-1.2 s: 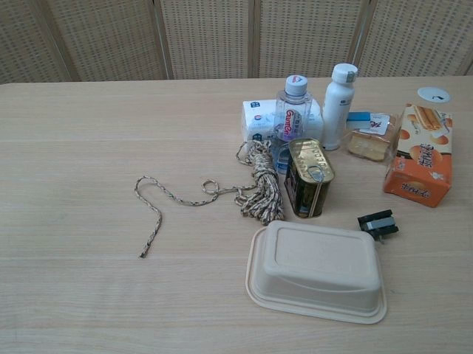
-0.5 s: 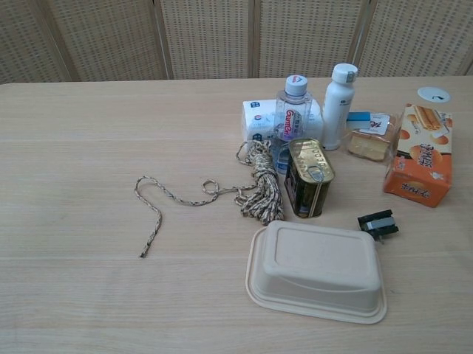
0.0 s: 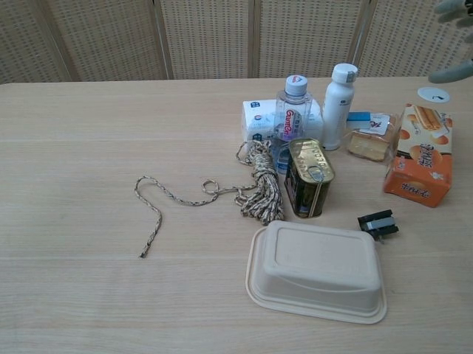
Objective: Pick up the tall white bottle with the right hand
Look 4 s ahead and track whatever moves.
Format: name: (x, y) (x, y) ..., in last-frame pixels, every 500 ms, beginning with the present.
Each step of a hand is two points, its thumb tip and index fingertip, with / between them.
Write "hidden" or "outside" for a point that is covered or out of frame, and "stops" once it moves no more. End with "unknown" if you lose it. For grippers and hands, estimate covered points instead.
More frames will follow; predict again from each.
tall white bottle: (338, 108) (338, 108) (338, 108) (338, 108) (338, 108) (337, 109) (348, 105) (367, 71) (385, 20)
small blue block: (358, 120) (358, 120) (358, 120) (358, 120) (358, 120) (364, 122) (371, 123) stops
five-fingered robot hand: (430, 78)/(435, 10) (380, 91)/(382, 35) (349, 100)/(351, 51) (330, 107)/(332, 63) (322, 107)/(328, 68) (322, 105)/(326, 76) (335, 96)/(344, 76) outside outside

